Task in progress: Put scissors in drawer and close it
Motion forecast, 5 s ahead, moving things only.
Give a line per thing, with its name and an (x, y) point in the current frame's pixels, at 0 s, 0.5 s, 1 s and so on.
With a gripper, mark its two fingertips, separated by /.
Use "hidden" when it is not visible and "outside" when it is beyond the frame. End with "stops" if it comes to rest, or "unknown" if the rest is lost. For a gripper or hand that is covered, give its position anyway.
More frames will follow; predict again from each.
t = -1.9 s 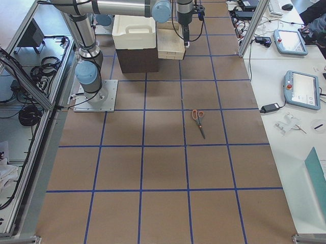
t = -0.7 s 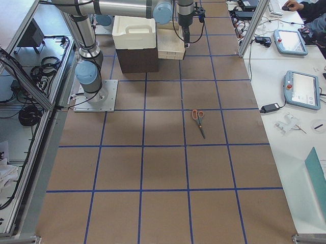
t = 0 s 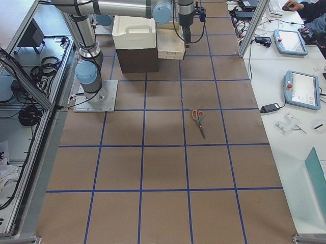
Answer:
robot's right gripper: (186, 38)/(188, 48) (187, 39)/(189, 49) (189, 41)/(191, 51) (192, 53)/(198, 62) (193, 71)/(205, 79) (195, 90)/(210, 95) (197, 107)/(212, 107) (200, 117)/(214, 114) (198, 121)/(211, 117) (198, 122)/(211, 119) (195, 122)/(208, 119)

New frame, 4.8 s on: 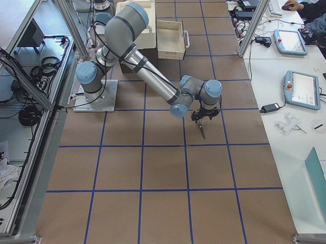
orange-handled scissors: (199, 121) (199, 121) (199, 121) (202, 120) (204, 116) (205, 92) (198, 67) (190, 48) (182, 36) (178, 35) (175, 37)
robot's right gripper: (196, 122)/(209, 119) (195, 122)/(208, 120) (195, 123)/(207, 121) (200, 124)/(204, 122) (202, 119)/(207, 118) (202, 93)/(207, 91) (197, 66)/(202, 64) (188, 48)/(193, 47) (179, 36)/(183, 35) (174, 34)/(178, 34) (172, 36)/(176, 36)

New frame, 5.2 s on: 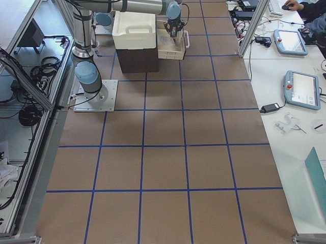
robot's left gripper: outside outside outside outside outside outside outside/(181, 1) (190, 5)/(193, 12) (195, 17)/(196, 25) (198, 28)/(199, 35) (195, 34)/(195, 42)
robot's right gripper: (171, 37)/(175, 37) (170, 37)/(176, 36) (170, 33)/(183, 34) (181, 32)/(191, 37) (187, 36)/(191, 45) (194, 40)/(195, 51) (194, 39)/(195, 50) (193, 38)/(194, 48) (193, 38)/(194, 48) (190, 36)/(191, 46) (188, 34)/(190, 44)

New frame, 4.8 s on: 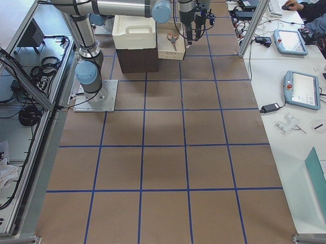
orange-handled scissors: (173, 40) (172, 40) (172, 39) (170, 39) (167, 39) (165, 39) hidden hidden hidden hidden hidden
wooden drawer with white handle: (171, 40) (170, 40) (169, 39) (167, 39) (165, 39) (163, 39) (159, 39) (155, 39) (150, 39) (147, 39) (145, 39)
robot's left gripper: (197, 32)/(197, 40) (192, 35)/(191, 43) (189, 33)/(188, 42) (186, 32)/(186, 40) (186, 30)/(185, 38) (184, 29)/(183, 37) (180, 27)/(179, 35) (176, 26)/(175, 34) (171, 25)/(170, 33) (168, 24)/(168, 33) (166, 24)/(165, 33)
robot's right gripper: (189, 34)/(190, 44) (188, 35)/(191, 45) (188, 36)/(191, 46) (188, 37)/(191, 46) (188, 37)/(191, 47) (188, 38)/(191, 47) (183, 37)/(185, 47) stops

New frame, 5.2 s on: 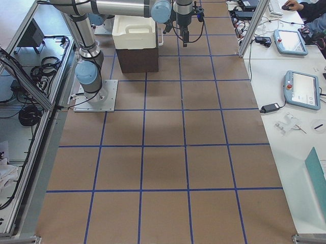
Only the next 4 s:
robot's left gripper: (165, 24)/(164, 33) (164, 23)/(163, 32) (166, 21)/(165, 30) (175, 6)/(175, 15) outside outside stops

